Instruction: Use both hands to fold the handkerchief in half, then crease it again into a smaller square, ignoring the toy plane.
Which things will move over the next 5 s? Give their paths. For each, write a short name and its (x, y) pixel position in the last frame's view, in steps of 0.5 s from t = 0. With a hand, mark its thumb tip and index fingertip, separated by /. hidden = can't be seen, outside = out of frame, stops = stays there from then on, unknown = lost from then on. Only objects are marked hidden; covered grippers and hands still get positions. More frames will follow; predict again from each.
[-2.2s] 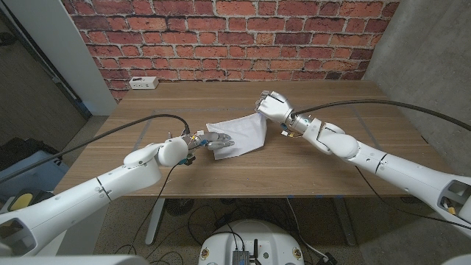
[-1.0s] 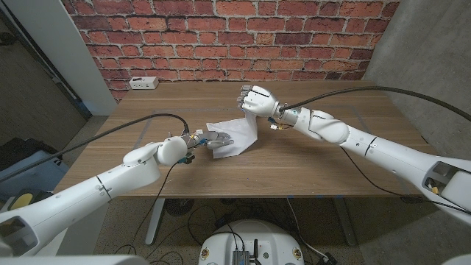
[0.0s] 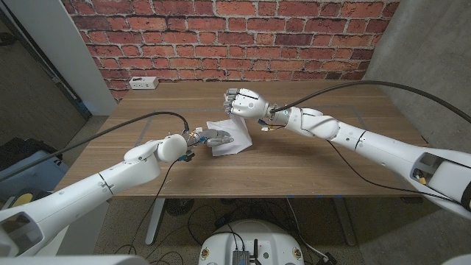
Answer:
left robot hand: (229, 141)/(230, 135) (229, 140)/(230, 135) (230, 139)/(229, 134) (230, 138)/(228, 133) (230, 140)/(225, 135) (227, 143)/(217, 138) (222, 138)/(210, 137) (211, 132)/(202, 132) (205, 128)/(202, 127) (192, 119)/(197, 117) (182, 114)/(188, 108)
right robot hand: (230, 113)/(226, 111) (223, 116)/(208, 111) (226, 114)/(209, 107) (228, 112)/(212, 104) (230, 111)/(216, 101) (230, 110)/(220, 96) (230, 110)/(226, 94) (230, 116)/(227, 102) (225, 121)/(224, 110) (220, 125)/(220, 115) (216, 129)/(216, 119)

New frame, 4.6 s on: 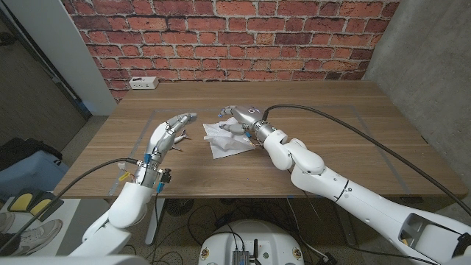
white handkerchief: (228, 139) (228, 139) (228, 139) (228, 139) (227, 139) (226, 139) (226, 139) (225, 139) (221, 139) (217, 141) (212, 143)
left robot hand: (189, 118)/(196, 115) (180, 113)/(186, 106) (173, 110)/(179, 101) (170, 110)/(176, 100) (168, 110)/(175, 99) (167, 110)/(175, 99) (166, 110)/(175, 99) (168, 109)/(176, 99) (170, 108)/(178, 98) stops
right robot hand: (219, 126)/(219, 116) (215, 130)/(215, 120) (212, 133)/(212, 123) (209, 136)/(209, 126) (206, 138)/(207, 129) (206, 138)/(208, 131) (207, 137)/(211, 133) (206, 134)/(210, 131) (202, 127)/(207, 124) (198, 122)/(203, 120) (194, 118)/(200, 116)

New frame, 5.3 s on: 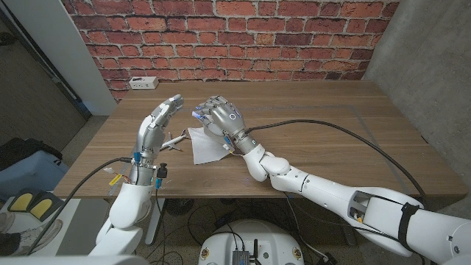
right robot hand: (193, 113)/(199, 114) (189, 121)/(195, 120) (193, 141)/(188, 130) (197, 154)/(190, 135) (198, 145)/(197, 130) (201, 130)/(201, 122) (198, 128)/(199, 120) (199, 127)/(200, 119) (200, 130)/(201, 122) stops

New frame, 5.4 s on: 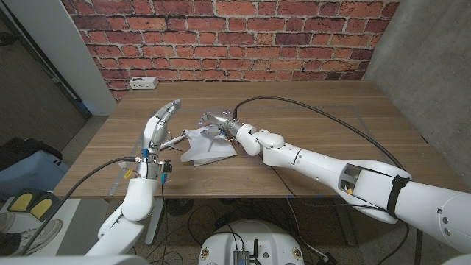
left robot hand: (174, 107)/(180, 100) (174, 107)/(180, 100) (174, 106)/(180, 99) (174, 106)/(180, 99) (174, 105)/(180, 99) (174, 105)/(180, 98) (175, 104)/(181, 97) (176, 98)/(183, 90) (176, 93)/(183, 85) stops
right robot hand: (201, 133)/(199, 124) (205, 130)/(208, 123) (206, 132)/(210, 126) (207, 132)/(210, 127) (208, 132)/(210, 128) (207, 131)/(209, 127) (201, 124)/(203, 121) (193, 122)/(195, 119) (188, 122)/(188, 117) (185, 121)/(183, 113) (185, 119)/(181, 110)

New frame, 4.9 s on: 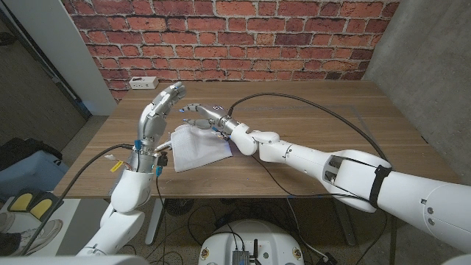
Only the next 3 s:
left robot hand: (176, 91)/(181, 83) (177, 94)/(184, 85) (180, 95)/(187, 87) (183, 96)/(189, 88) (185, 96)/(191, 88) stops
right robot hand: (183, 120)/(180, 110) (191, 115)/(189, 107) (202, 109)/(200, 102) (213, 104)/(211, 97) (223, 100)/(223, 93) (233, 95)/(234, 89) (241, 92)/(243, 85)

